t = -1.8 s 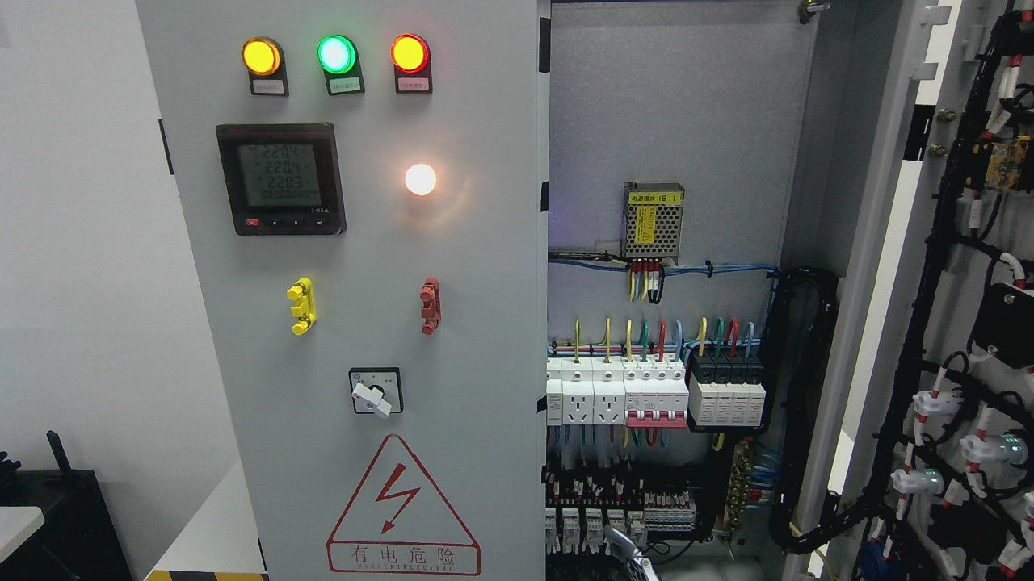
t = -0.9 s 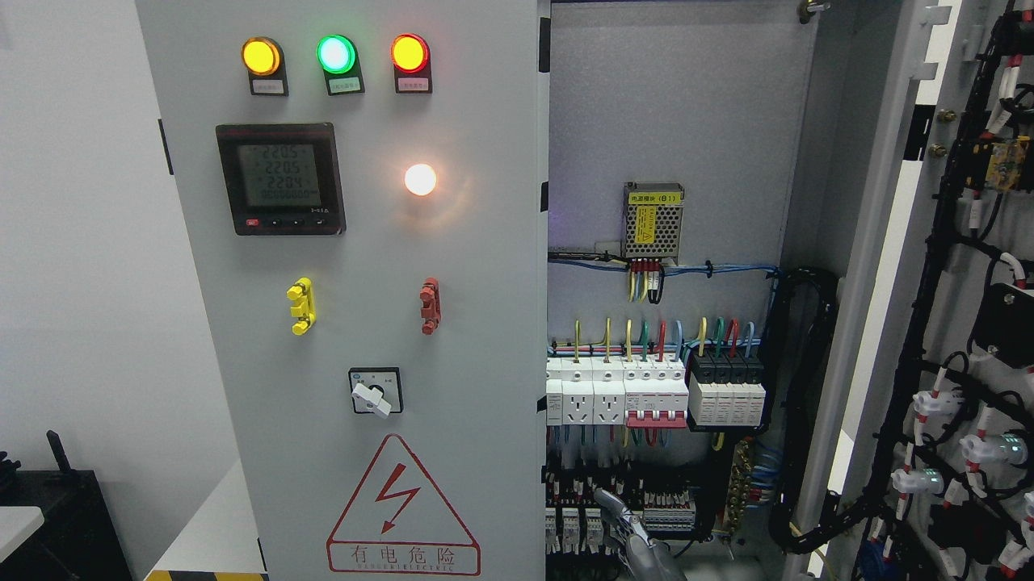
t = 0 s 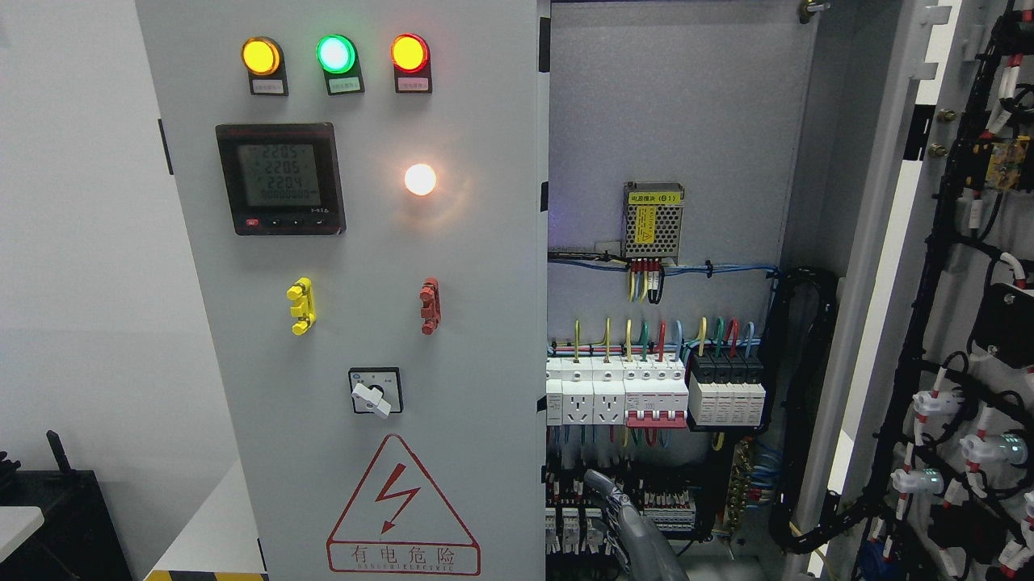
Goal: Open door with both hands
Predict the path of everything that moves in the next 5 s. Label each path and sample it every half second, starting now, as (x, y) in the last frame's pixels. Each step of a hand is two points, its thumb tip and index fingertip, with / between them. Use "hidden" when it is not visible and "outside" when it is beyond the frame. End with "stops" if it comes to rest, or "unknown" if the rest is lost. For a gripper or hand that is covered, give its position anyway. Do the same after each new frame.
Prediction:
right robot hand: (614, 497)/(585, 475) (607, 492)/(577, 468) (601, 488)/(566, 467) (596, 479)/(560, 458) (590, 471)/(554, 451) (585, 467)/(548, 448) (582, 463)/(544, 446) (583, 456)/(543, 440) (583, 452)/(542, 439) (583, 449)/(541, 437) (585, 444)/(541, 434)

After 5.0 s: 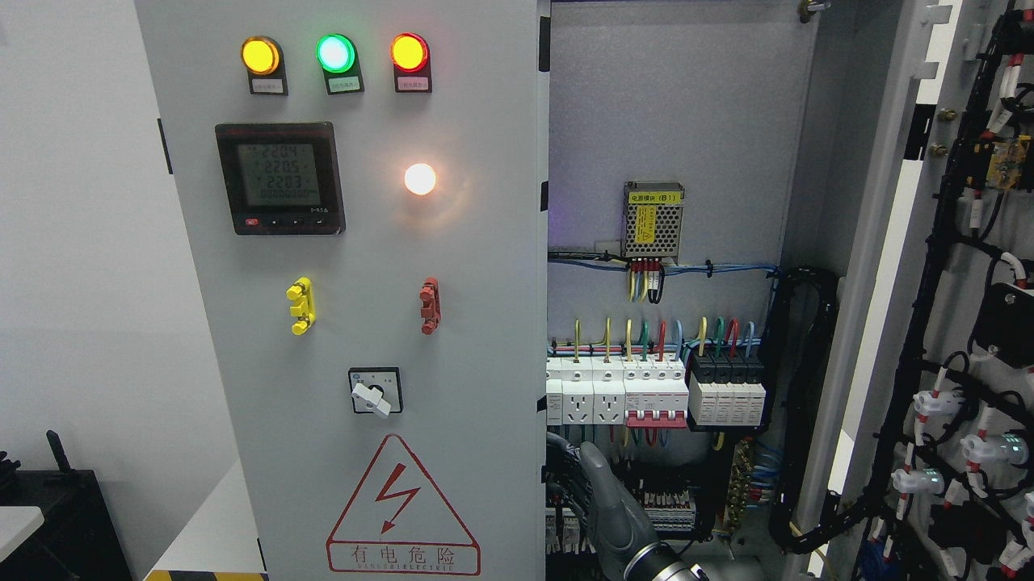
robot's right hand: (559, 437) (556, 434) (552, 434) (550, 434) (551, 432) (550, 432) (545, 433) (543, 433) (539, 435) (538, 437) (533, 442)

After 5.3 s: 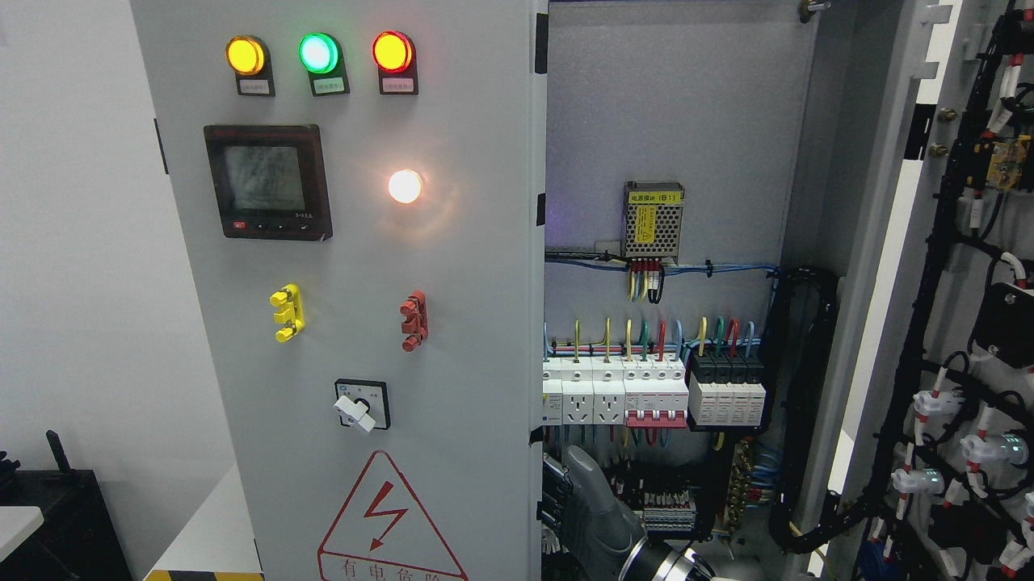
grey cabinet door with meter and indicator lamps: (360, 279) (359, 279) (357, 279) (356, 279) (353, 279) (349, 279) (344, 279) (338, 279) (327, 279) (313, 279) (300, 279)
right robot hand: (569, 447)/(527, 452) (565, 450)/(523, 459) (560, 455)/(518, 469) (555, 466)/(512, 480) (548, 478)/(504, 494) (540, 491)/(496, 507) (533, 505)/(488, 521) (522, 518)/(478, 534) (506, 534)/(462, 549) (492, 551)/(447, 565) (480, 563)/(435, 575)

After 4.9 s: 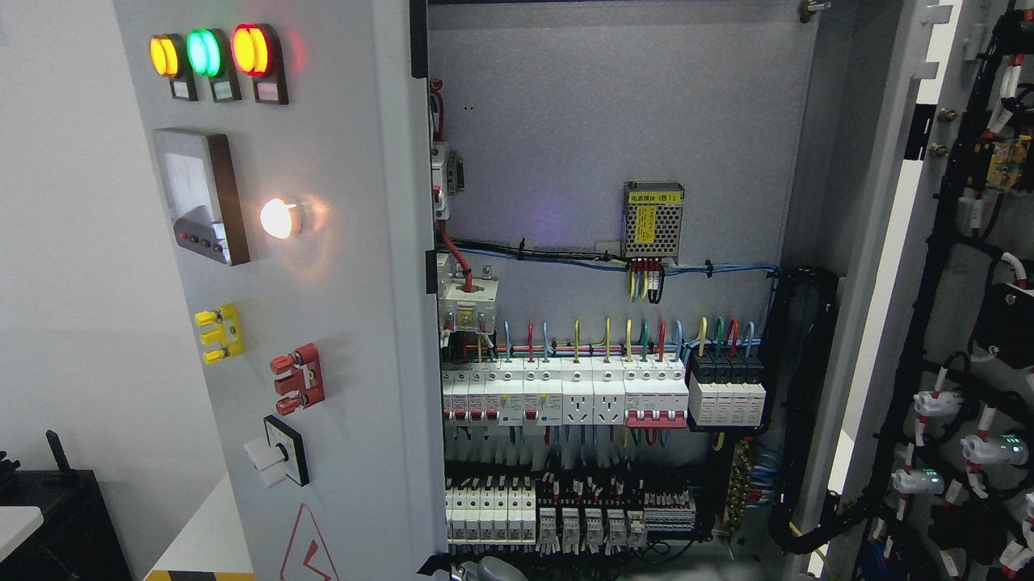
grey cabinet door with meter and indicator lamps: (304, 279) (280, 279) (254, 279) (229, 278) (204, 275) (177, 273) (148, 272) (123, 278) (113, 285) stops
robot's right hand: (414, 566) outside outside outside outside outside outside outside outside outside outside

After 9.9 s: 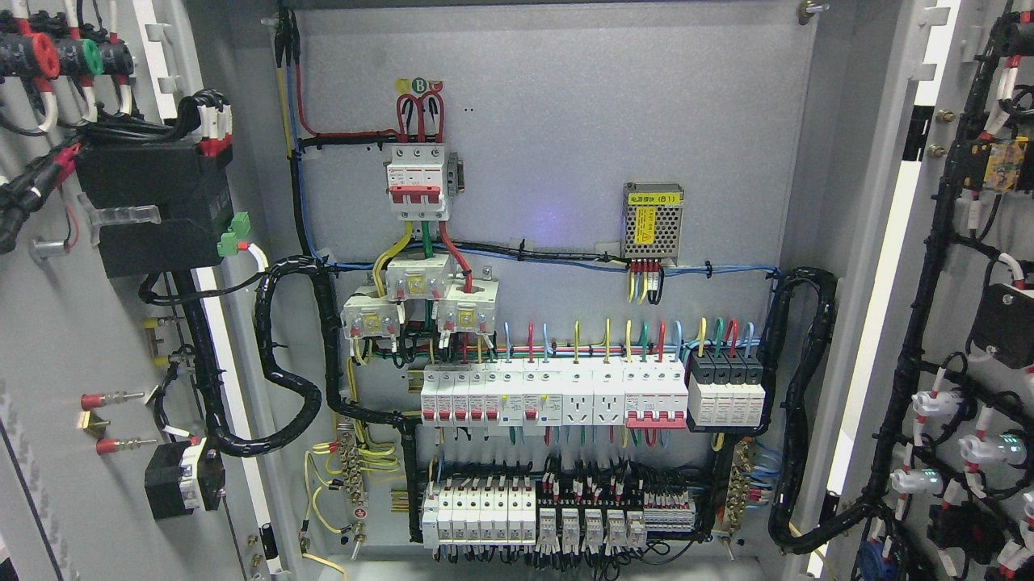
grey cabinet door with meter and indicator lamps: (108, 290) (108, 290) (108, 290) (108, 290) (108, 291) (107, 292) (105, 293) (95, 298) (83, 302) (73, 304) (65, 305)

